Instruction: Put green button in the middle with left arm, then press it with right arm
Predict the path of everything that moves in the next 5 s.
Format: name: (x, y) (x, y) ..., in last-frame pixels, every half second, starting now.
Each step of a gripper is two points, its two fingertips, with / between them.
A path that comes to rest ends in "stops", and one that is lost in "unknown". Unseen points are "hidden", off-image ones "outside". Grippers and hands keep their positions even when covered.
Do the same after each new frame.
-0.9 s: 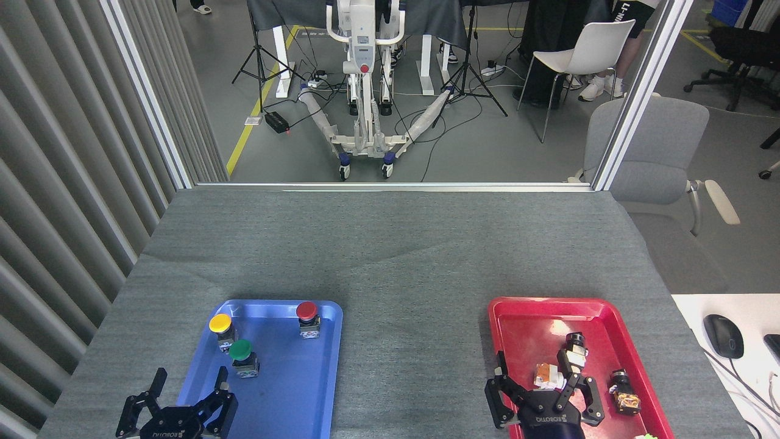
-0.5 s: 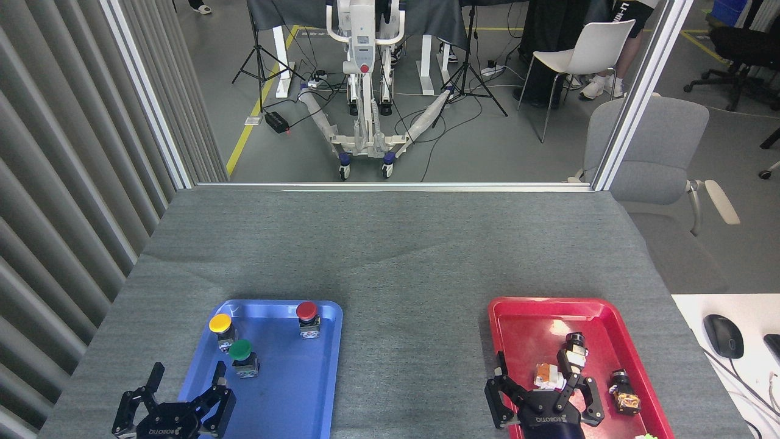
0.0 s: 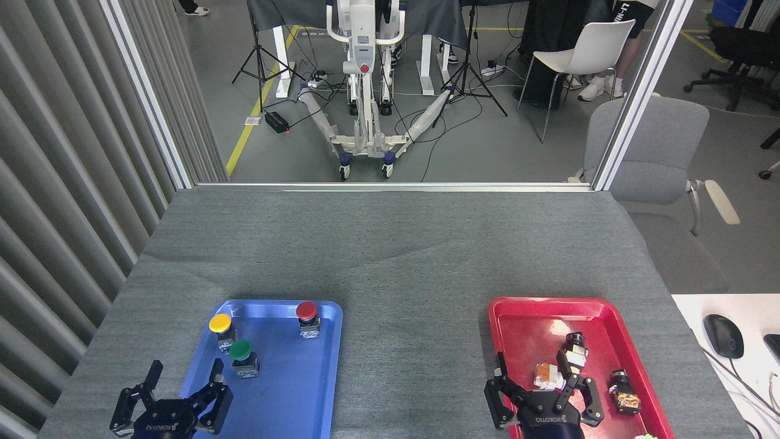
robot's left gripper: (158, 359)/(214, 356) (147, 348)/(204, 347) (145, 323)/(203, 323) (156, 312)/(213, 312) (166, 316)/(221, 317) (181, 334)/(235, 337) (210, 380)/(261, 379) (230, 369)/(274, 367) (236, 357)/(263, 355) (234, 357)/(263, 354) (222, 356)/(255, 351)

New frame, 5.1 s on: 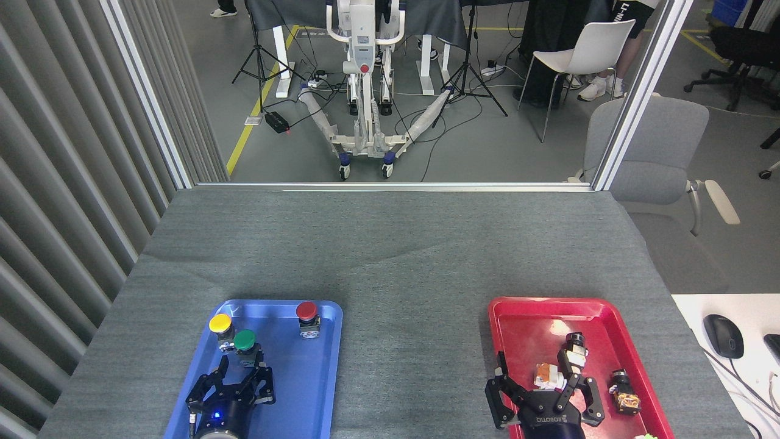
green push button: (247, 349) (254, 346) (329, 343) (399, 362) (423, 371) stops
robot's left gripper: (224, 355)/(254, 350) (248, 349)/(255, 348) (323, 337)/(325, 337) (414, 367)/(418, 370) (402, 358)/(439, 386) (295, 356)/(341, 369) (200, 360)/(251, 358) (179, 336)/(229, 333) stops
robot's right gripper: (558, 353)/(502, 355) (558, 353)/(502, 355) (558, 353)/(502, 354) (558, 353)/(502, 355) (558, 353)/(502, 355) (534, 351)/(497, 353) (476, 342)/(476, 342) (439, 343)/(439, 343) (421, 360)/(421, 360) (465, 328)/(429, 335) (550, 352)/(495, 355)

